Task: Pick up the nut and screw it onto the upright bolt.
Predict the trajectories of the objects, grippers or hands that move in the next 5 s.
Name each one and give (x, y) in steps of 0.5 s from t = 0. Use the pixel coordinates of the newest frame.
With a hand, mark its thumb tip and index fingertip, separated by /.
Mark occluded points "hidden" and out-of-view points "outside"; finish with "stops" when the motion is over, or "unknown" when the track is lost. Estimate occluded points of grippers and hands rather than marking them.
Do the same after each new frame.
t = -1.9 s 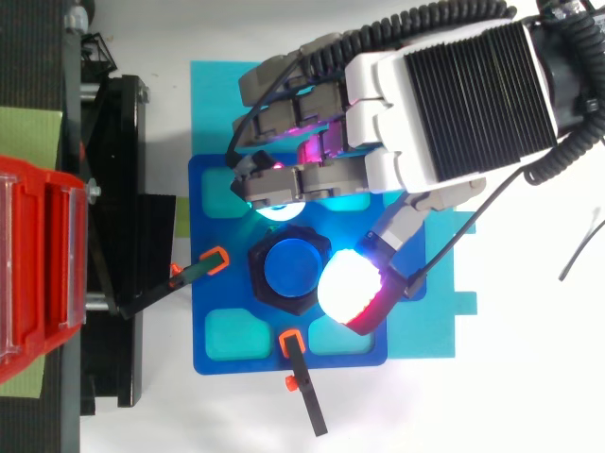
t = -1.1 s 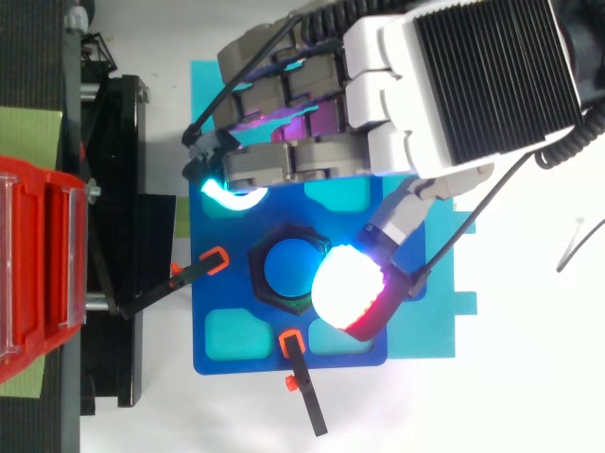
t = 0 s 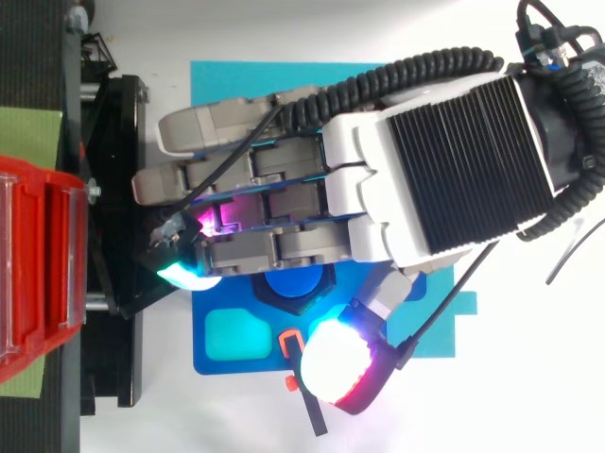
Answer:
robot hand with glowing fingertips: (321, 377)/(192, 276) (327, 367)/(206, 269) (336, 367)/(225, 274) (336, 364)/(227, 271) (336, 349)/(234, 253) (337, 319)/(251, 223) (339, 308)/(253, 217) (338, 342)/(206, 243) (334, 387)/(202, 286) (339, 371)/(216, 275) (342, 358)/(226, 264)

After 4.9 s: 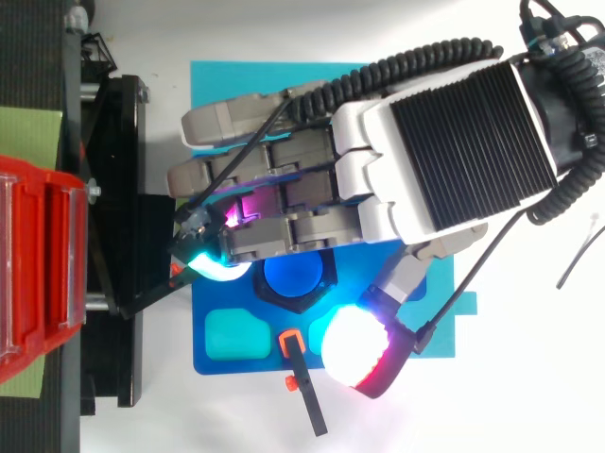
robot hand with glowing fingertips: (341, 360)/(224, 267) (343, 349)/(236, 254) (344, 333)/(250, 236) (346, 310)/(269, 216) (348, 297)/(283, 203) (348, 311)/(269, 211) (348, 326)/(256, 220) (379, 315)/(282, 197) (408, 296)/(314, 170) (496, 279)/(389, 116) (562, 253)/(475, 90)

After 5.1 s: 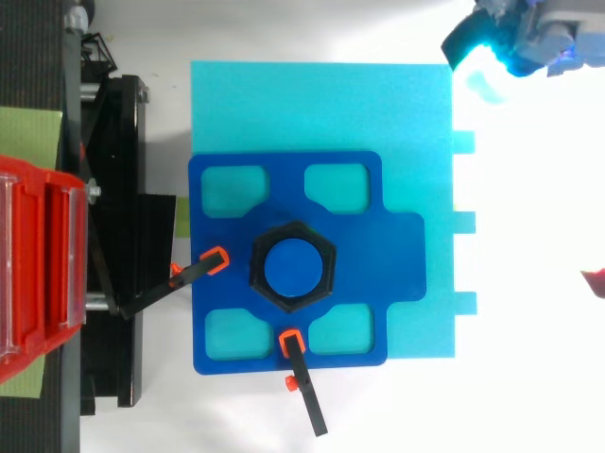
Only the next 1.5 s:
robot hand with glowing fingertips: (573, 247)/(492, 87) (574, 217)/(447, 69) (576, 217)/(450, 76) (579, 217)/(453, 83)

